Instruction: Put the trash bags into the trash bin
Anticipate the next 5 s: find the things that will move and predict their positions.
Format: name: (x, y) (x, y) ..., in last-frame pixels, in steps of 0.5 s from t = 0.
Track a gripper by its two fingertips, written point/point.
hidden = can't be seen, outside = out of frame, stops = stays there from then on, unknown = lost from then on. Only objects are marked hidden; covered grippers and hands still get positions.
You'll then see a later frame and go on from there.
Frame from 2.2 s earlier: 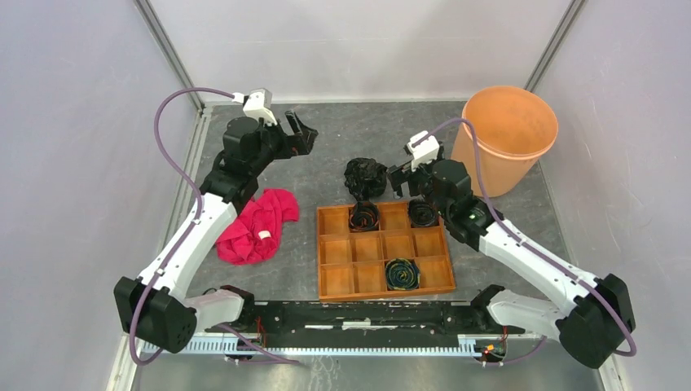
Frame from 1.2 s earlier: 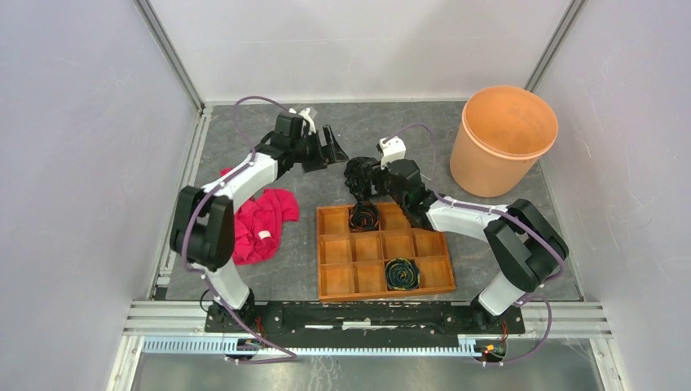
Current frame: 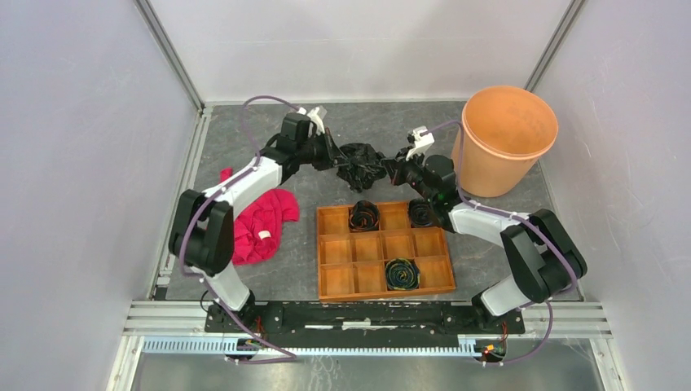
loose black trash bag: (361, 165) (351, 166) (349, 171) (359, 170) (365, 170) (361, 161) (358, 153) (356, 167) (359, 175) (357, 170) (345, 159)
robot's left gripper: (349, 162)/(349, 162) (341, 160)/(341, 160) (341, 162)/(341, 162) (315, 156)/(329, 154) (334, 171)/(354, 166) (321, 162)/(326, 160) (323, 154)/(327, 153) (313, 136)/(315, 136) (310, 153)/(332, 149) (317, 187)/(337, 182) (321, 142)/(321, 142)
robot's right gripper: (382, 160)/(382, 160) (369, 174)/(389, 155) (366, 165)/(368, 163) (392, 165)/(392, 165) (395, 164)/(395, 164) (410, 162)/(410, 162) (415, 162)/(415, 162) (413, 165)/(413, 165) (410, 164)/(410, 164) (408, 165)/(408, 165) (402, 169)/(402, 169)

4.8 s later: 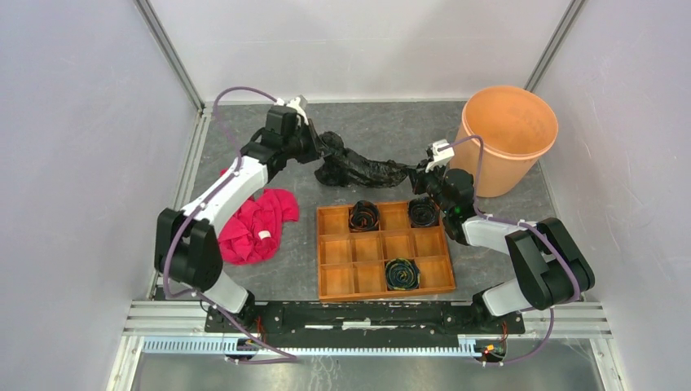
loose black trash bag: (354, 165) (329, 148) (339, 161) (338, 160) (339, 160) (348, 157) (371, 151) (368, 153) (366, 145) (343, 69) (333, 120)
robot's left gripper: (330, 152)/(330, 152) (319, 118)/(319, 118) (307, 126)/(332, 118) (287, 133)/(316, 129) (288, 138)/(316, 133) (290, 138)/(317, 133) (311, 146)/(334, 141) (334, 176)/(353, 171) (326, 143)/(326, 143) (288, 101)/(288, 101) (313, 147)/(313, 147)
robot's right gripper: (406, 167)/(406, 167) (393, 171)/(399, 168) (391, 173)/(408, 165) (355, 156)/(373, 140) (350, 157)/(361, 145) (364, 134)/(364, 134) (381, 142)/(381, 142) (384, 143)/(384, 143) (391, 142)/(391, 142) (392, 105)/(393, 104) (374, 157)/(376, 156)

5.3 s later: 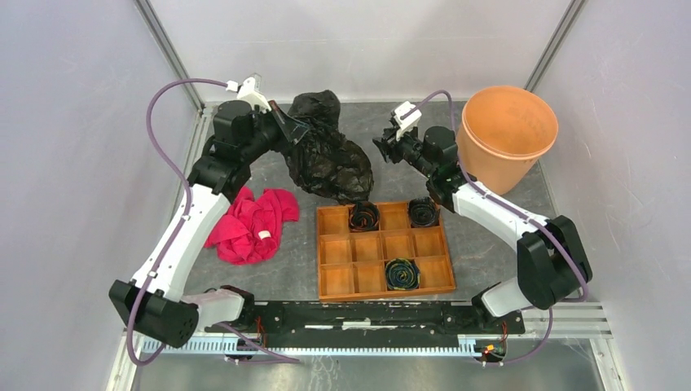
loose black trash bag: (326, 152) (314, 162) (323, 163) (331, 163) (337, 164) (350, 159) (356, 157) (357, 158) (357, 160) (359, 161) (344, 73)
robot's left gripper: (308, 126)/(308, 126) (321, 134)/(321, 134) (326, 144)/(326, 144) (327, 147)/(327, 147) (302, 141)/(323, 141) (301, 173)/(324, 167) (301, 177)/(313, 165) (324, 173)/(328, 163) (328, 179)/(331, 173) (332, 172)/(332, 172) (281, 42)/(281, 42)
robot's right gripper: (374, 139)/(384, 130) (342, 170)/(353, 146) (332, 168)/(339, 142) (329, 172)/(336, 145) (344, 144)/(344, 144) (381, 147)/(381, 147) (383, 145)/(383, 145) (380, 147)/(380, 147) (380, 147)/(380, 147) (384, 154)/(384, 154) (403, 58)/(403, 58)

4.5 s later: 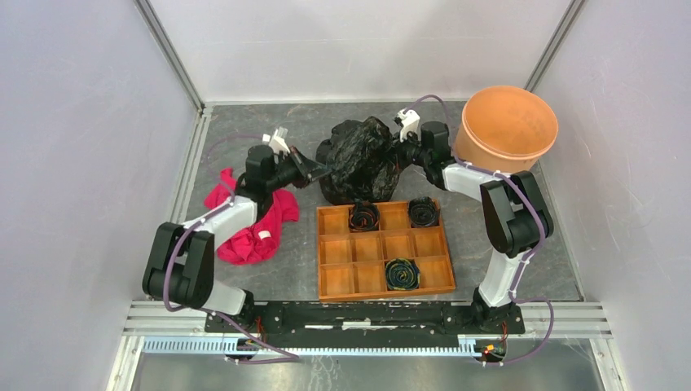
loose black trash bag: (360, 161) (342, 66) (338, 177) (340, 135) (335, 139) (342, 97) (344, 113) (335, 137) (334, 146) (325, 147) (316, 149)
robot's left gripper: (330, 168)/(330, 168) (276, 46)/(276, 46) (297, 185)/(297, 185) (300, 126)/(300, 126) (296, 173)/(296, 173) (278, 110)/(278, 110) (288, 135)/(288, 135) (280, 156)/(280, 156) (286, 147)/(286, 147) (294, 127)/(294, 127) (297, 121)/(297, 121)
robot's right gripper: (385, 153)/(385, 153) (408, 58)/(408, 58) (382, 168)/(382, 168) (376, 118)/(376, 118) (375, 188)/(375, 188) (371, 117)/(371, 117) (364, 168)/(365, 167) (368, 160)/(375, 159) (380, 156)/(393, 149) (351, 176)/(366, 154) (344, 160)/(353, 147)

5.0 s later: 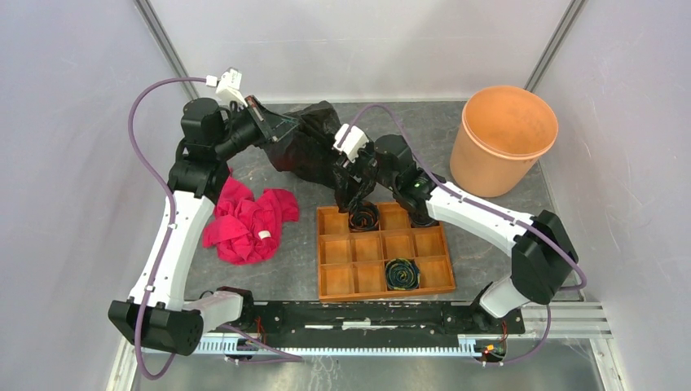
loose black trash bag: (315, 149) (310, 150) (321, 147) (345, 143) (366, 140) (372, 139) (378, 140) (358, 144) (346, 147) (358, 149) (373, 144)
robot's left gripper: (297, 121)/(297, 121) (299, 116)/(299, 116) (275, 122)/(275, 122) (270, 119)/(291, 110) (332, 178)/(350, 174) (348, 170)/(363, 158) (354, 157)/(355, 156) (313, 125)/(313, 125) (322, 143)/(322, 143) (302, 142)/(331, 141) (313, 144)/(339, 143)
robot's right gripper: (343, 160)/(352, 147) (329, 149)/(329, 148) (363, 108)/(363, 108) (378, 91)/(378, 91) (381, 94)/(381, 94) (384, 95)/(384, 95) (388, 102)/(388, 102) (402, 110)/(402, 110) (394, 98)/(394, 98) (393, 91)/(393, 91) (392, 89)/(392, 89)

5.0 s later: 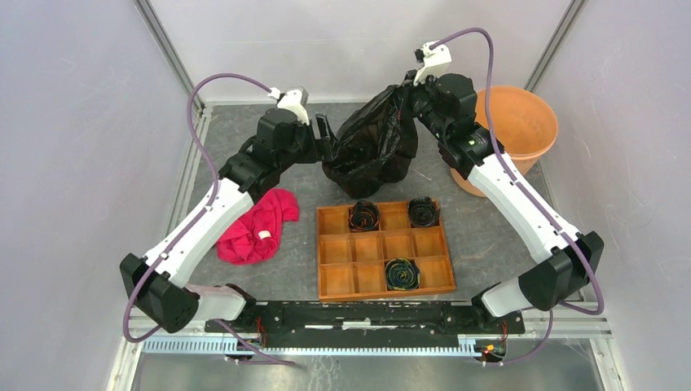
loose black trash bag: (373, 144) (378, 143) (381, 137) (378, 136) (354, 149) (334, 162) (334, 163) (335, 163) (341, 163) (333, 165) (329, 170)
orange trash bin: (503, 140) (503, 140) (503, 140) (503, 140) (503, 140) (503, 140) (503, 140) (501, 140) (493, 138) (439, 140) (422, 141)
robot's left gripper: (313, 144)/(339, 143) (322, 152)/(349, 153) (306, 143)/(326, 141) (307, 133)/(310, 132) (289, 117)/(289, 117) (283, 132)/(283, 132) (279, 133)/(279, 133) (278, 134)/(278, 134) (285, 136)/(285, 136) (276, 134)/(276, 134) (266, 135)/(266, 135)
robot's right gripper: (392, 89)/(392, 89) (391, 89)/(391, 89) (399, 83)/(399, 83) (405, 78)/(405, 78) (401, 92)/(403, 91) (391, 123)/(414, 112) (432, 121)/(471, 106) (451, 106)/(482, 97) (448, 132)/(452, 130) (389, 149)/(390, 148) (384, 149)/(396, 139)

